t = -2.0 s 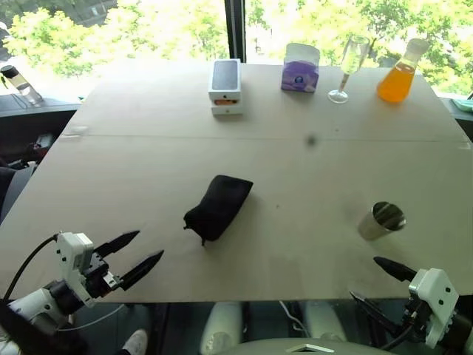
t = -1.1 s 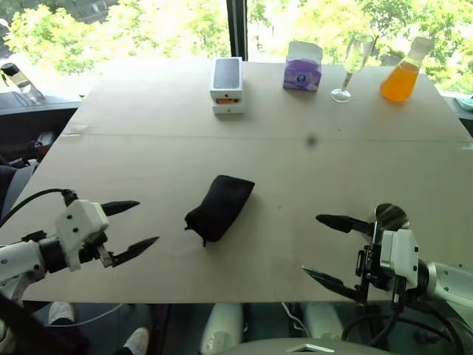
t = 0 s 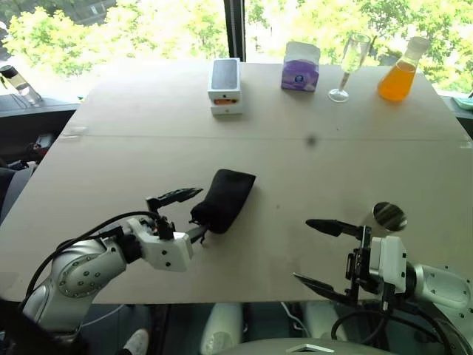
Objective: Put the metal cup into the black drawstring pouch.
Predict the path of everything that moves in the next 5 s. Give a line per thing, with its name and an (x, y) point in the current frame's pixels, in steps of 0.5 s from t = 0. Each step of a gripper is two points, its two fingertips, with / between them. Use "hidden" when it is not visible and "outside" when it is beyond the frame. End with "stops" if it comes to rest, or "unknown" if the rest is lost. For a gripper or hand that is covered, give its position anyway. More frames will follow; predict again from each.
black drawstring pouch: (224, 200) (224, 200) (225, 199) (237, 196) (269, 195) (278, 186) (287, 182) (295, 179) (287, 177) (273, 185) (276, 172)
metal cup: (383, 220) (383, 220) (383, 220) (383, 220) (383, 221) (386, 223) (388, 223) (368, 220) (319, 193) (307, 189) (299, 178)
left gripper: (203, 189)/(211, 224) (193, 180)/(204, 215) (208, 180)/(211, 214) (223, 199)/(226, 208) (269, 191)/(270, 196) (285, 187)/(285, 192) (294, 183)/(294, 188) (301, 180)/(301, 185) (297, 178)/(297, 183) (305, 183)/(305, 188) (307, 160)/(307, 165)
right gripper: (305, 222)/(293, 273) (306, 221)/(293, 272) (307, 220)/(293, 270) (310, 216)/(293, 263) (330, 192)/(308, 231) (381, 179)/(358, 214) (383, 201)/(370, 222) (366, 220)/(362, 224) (320, 187)/(316, 191) (308, 184)/(305, 188) (302, 169)/(299, 173)

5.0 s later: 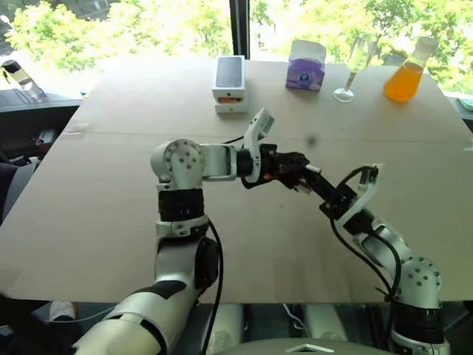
black drawstring pouch: (276, 172) (271, 171) (263, 178) (258, 172) (265, 173) (268, 174) (269, 185) (283, 186) (295, 176) (268, 163) (263, 163)
left gripper: (307, 160)/(307, 165) (302, 160)/(302, 165) (294, 165)/(294, 170) (287, 165)/(287, 170) (297, 163)/(297, 169) (295, 163)/(295, 168) (292, 168)/(292, 174) (301, 176)/(301, 181) (308, 175)/(308, 181) (285, 165)/(285, 172) (278, 167)/(278, 174)
right gripper: (302, 169)/(299, 173) (285, 169)/(282, 174) (277, 175)/(273, 182) (265, 174)/(262, 179) (265, 173)/(262, 180) (261, 176)/(258, 182) (254, 185)/(251, 191) (269, 182)/(266, 191) (285, 172)/(279, 184) (259, 161)/(253, 172) (256, 162)/(250, 173)

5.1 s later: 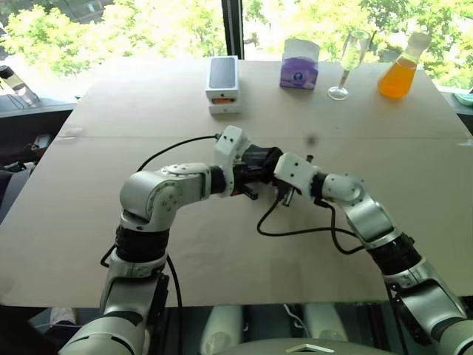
black drawstring pouch: (264, 164) (269, 161) (285, 162) (289, 162) (290, 162) (285, 164) (279, 168) (276, 168) (273, 166) (277, 164) (282, 162)
left gripper: (278, 168)/(278, 175) (280, 172)/(280, 178) (297, 160)/(297, 166) (297, 156)/(297, 162) (300, 156)/(300, 163) (279, 158)/(281, 166) (235, 171)/(239, 181) (209, 205)/(210, 220) (228, 199)/(231, 212) (275, 174)/(278, 183) (288, 163)/(291, 170)
right gripper: (256, 163)/(251, 174) (265, 167)/(260, 177) (287, 169)/(285, 180) (288, 180)/(279, 195) (279, 189)/(273, 197) (276, 195)/(270, 199) (275, 199)/(269, 204) (271, 203)/(259, 211) (268, 201)/(259, 208) (275, 196)/(269, 204) (280, 195)/(272, 203)

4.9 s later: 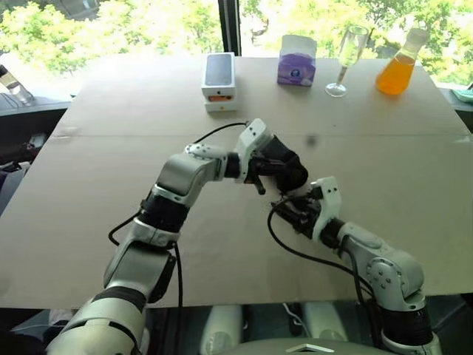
black drawstring pouch: (282, 163) (285, 161) (286, 160) (287, 160) (287, 160) (288, 160) (299, 162) (337, 155) (341, 149) (329, 150) (325, 150)
left gripper: (287, 163)/(290, 170) (291, 162)/(294, 169) (290, 158)/(293, 165) (291, 157)/(294, 164) (293, 157)/(295, 164) (291, 157)/(295, 166) (280, 157)/(291, 178) (302, 149)/(318, 178) (317, 97)/(341, 123) (313, 100)/(333, 130) (316, 100)/(332, 129)
right gripper: (280, 195)/(271, 203) (279, 193)/(274, 200) (286, 191)/(281, 195) (290, 192)/(284, 196) (283, 190)/(277, 195) (290, 191)/(286, 195) (319, 184)/(316, 187) (375, 125)/(372, 128) (353, 104)/(351, 106) (330, 110)/(327, 113) (329, 112)/(326, 115)

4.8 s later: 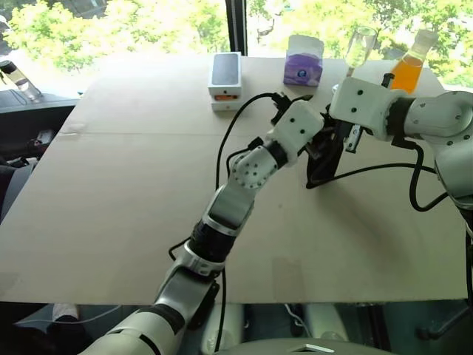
black drawstring pouch: (325, 150) (323, 151) (322, 151) (321, 152) (320, 152) (320, 152) (320, 152) (315, 148) (316, 129) (284, 146) (262, 161)
left gripper: (313, 95)/(333, 130) (319, 107)/(331, 128) (322, 118)/(329, 127) (318, 122)/(324, 131) (316, 113)/(327, 129) (321, 109)/(330, 124) (323, 115)/(328, 123) (321, 115)/(325, 118) (320, 91)/(324, 95) (296, 119)/(299, 123) (280, 147)/(284, 154)
right gripper: (329, 112)/(327, 115) (328, 112)/(326, 115) (328, 112)/(326, 115) (328, 112)/(326, 115) (327, 112)/(325, 115) (327, 112)/(324, 115) (330, 110)/(327, 113) (353, 73)/(350, 76) (371, 13)/(370, 17) (364, 74)/(362, 77) (362, 135)/(357, 140)

